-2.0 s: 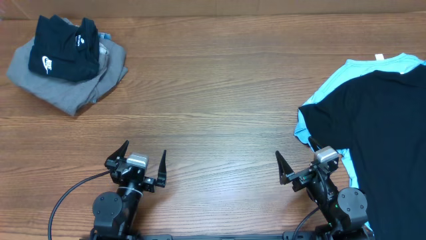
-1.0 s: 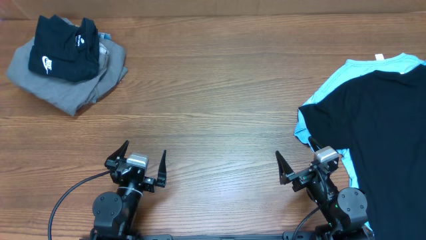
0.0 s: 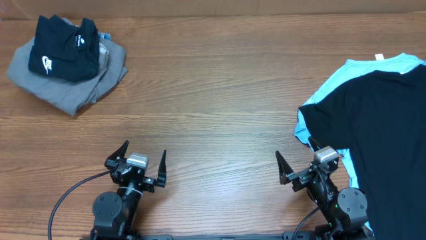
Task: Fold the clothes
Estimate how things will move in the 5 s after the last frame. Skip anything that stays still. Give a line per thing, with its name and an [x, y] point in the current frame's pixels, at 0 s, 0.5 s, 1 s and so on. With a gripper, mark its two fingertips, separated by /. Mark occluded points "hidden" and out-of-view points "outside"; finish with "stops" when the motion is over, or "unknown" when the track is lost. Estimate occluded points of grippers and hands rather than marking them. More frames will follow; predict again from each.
robot's left gripper: [127, 142]/[163, 150] [127, 142]/[163, 150] [127, 142]/[163, 150] [127, 142]/[163, 150] [127, 142]/[163, 150] [127, 142]/[163, 150] [127, 142]/[163, 150] [128, 141]/[163, 150] [138, 135]/[172, 148] [128, 116]/[167, 129] [136, 91]/[172, 94]
robot's right gripper: [278, 152]/[309, 139] [278, 152]/[309, 139] [278, 152]/[309, 139] [278, 152]/[309, 139] [278, 152]/[309, 139] [278, 152]/[309, 139] [278, 152]/[309, 139] [278, 152]/[309, 139] [279, 150]/[310, 136] [289, 139]/[321, 128] [279, 98]/[312, 101]

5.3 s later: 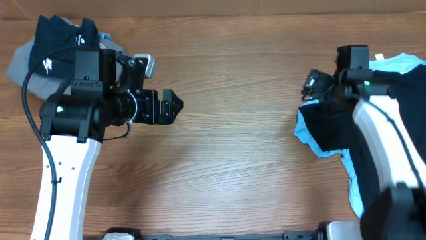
black t-shirt: [386, 143] [386, 143] [386, 143] [387, 143] [392, 145] [354, 146] [307, 146] [272, 147] [272, 147] [272, 147] [261, 143]
robot's left gripper: [147, 102]/[180, 103] [149, 103]/[182, 102] [149, 102]/[182, 102] [149, 101]/[182, 101] [149, 105]/[181, 104] [140, 93]/[176, 95] [78, 76]/[133, 81] [153, 58]/[194, 70] [232, 61]/[251, 70] [244, 77]/[256, 85] [245, 80]/[247, 82]
robot's right gripper: [309, 88]/[338, 102] [317, 101]/[330, 108] [317, 107]/[325, 111] [333, 107]/[333, 107] [351, 97]/[351, 97] [353, 40]/[353, 40] [208, 136]/[229, 116] [301, 92]/[336, 89] [308, 100]/[344, 99] [310, 106]/[345, 106] [311, 107]/[345, 108]

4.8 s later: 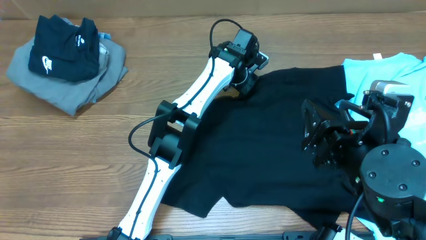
black t-shirt: [272, 147] [245, 138] [219, 129] [204, 123] [204, 123] [204, 123] [204, 123] [204, 123] [203, 123] [198, 121] [180, 115]
light blue t-shirt: [383, 137] [381, 134] [378, 132] stops
robot's left gripper: [244, 81]/[251, 86] [241, 80]/[241, 80] [166, 62]/[166, 62] [132, 33]/[140, 33] [201, 48]/[204, 50] [210, 65]/[214, 67] [161, 57]/[161, 57] [155, 37]/[169, 39] [201, 54]/[217, 63] [200, 60]/[201, 61] [147, 43]/[149, 43]
robot's right gripper: [310, 107]/[345, 108] [310, 107]/[345, 108] [311, 107]/[345, 108] [320, 111]/[354, 117] [325, 115]/[359, 125] [325, 116]/[359, 126] [320, 116]/[355, 126] [313, 101]/[349, 117] [317, 109]/[355, 124] stops

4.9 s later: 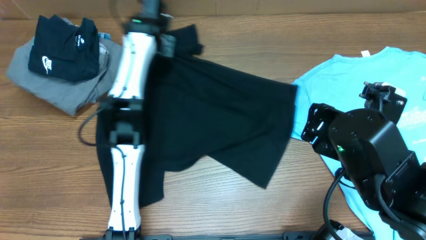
black t-shirt: [182, 115] [175, 113] [175, 113] [175, 113] [175, 113] [175, 113] [177, 112] [182, 110] [187, 107] [190, 106] [192, 106]
light blue t-shirt: [376, 130] [376, 130] [376, 130] [376, 130] [378, 131] [384, 133] stops
robot's left gripper: [160, 50]/[160, 50] [145, 24]/[156, 23] [102, 5]/[120, 8] [65, 43]/[93, 48] [69, 74]/[99, 78] [76, 77]/[105, 81] [84, 90]/[111, 91] [99, 101]/[123, 101] [100, 100]/[123, 100] [98, 100]/[125, 99] [91, 102]/[119, 102]
robot's right gripper: [317, 111]/[356, 126] [321, 96]/[360, 117] [324, 91]/[347, 99] [302, 114]/[320, 119] [316, 127]/[317, 127] [362, 126]/[373, 136] [301, 77]/[317, 84] [279, 72]/[294, 77] [277, 79]/[278, 79] [311, 30]/[331, 42] [320, 51]/[346, 65]

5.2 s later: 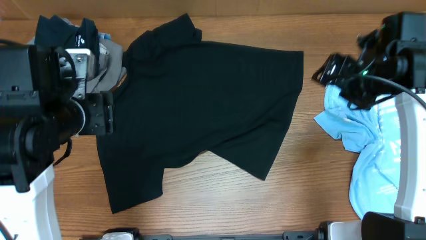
black t-shirt: [192, 106] [192, 106] [192, 106] [193, 106] [199, 107] [204, 108] [206, 108] [206, 108] [206, 108] [206, 108] [212, 112]
robot's left gripper: [79, 106]/[112, 105] [79, 113]/[120, 109] [95, 106]/[131, 103] [99, 107]/[130, 105] [95, 111]/[123, 107] [96, 137]/[122, 132] [115, 171]/[137, 162] [132, 186]/[148, 174] [136, 213]/[159, 195] [147, 204]/[147, 204] [145, 192]/[145, 192]
robot's right gripper: [314, 83]/[340, 97] [269, 150]/[291, 157] [263, 171]/[276, 177] [265, 178]/[265, 179] [308, 166]/[308, 166] [314, 165]/[314, 165] [314, 162]/[314, 162] [313, 160]/[313, 160] [313, 158]/[314, 159] [314, 158]/[314, 158] [319, 182]/[319, 182]

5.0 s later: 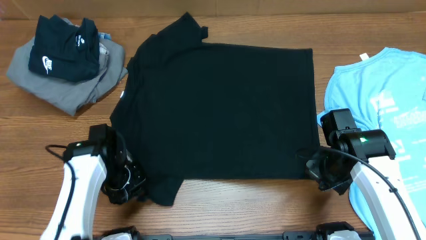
black t-shirt: [212, 112] [217, 111] [219, 101] [219, 97] stops
robot's left gripper: [145, 192]/[145, 192] [142, 178]/[142, 178] [146, 139]/[146, 139] [142, 122]/[142, 122] [141, 115]/[143, 114] [148, 125]/[159, 121] [161, 141]/[172, 138] [150, 133]/[163, 130] [145, 143]/[158, 141] [154, 144]/[154, 144] [152, 115]/[152, 115]
robot's right gripper: [319, 182]/[319, 182] [313, 168]/[314, 169] [309, 151]/[310, 152] [322, 134]/[322, 135] [317, 129]/[318, 130] [315, 125]/[316, 126] [315, 126]/[316, 127] [315, 127]/[316, 128] [315, 128]/[316, 129] [315, 128]/[316, 129] [315, 124]/[316, 126]

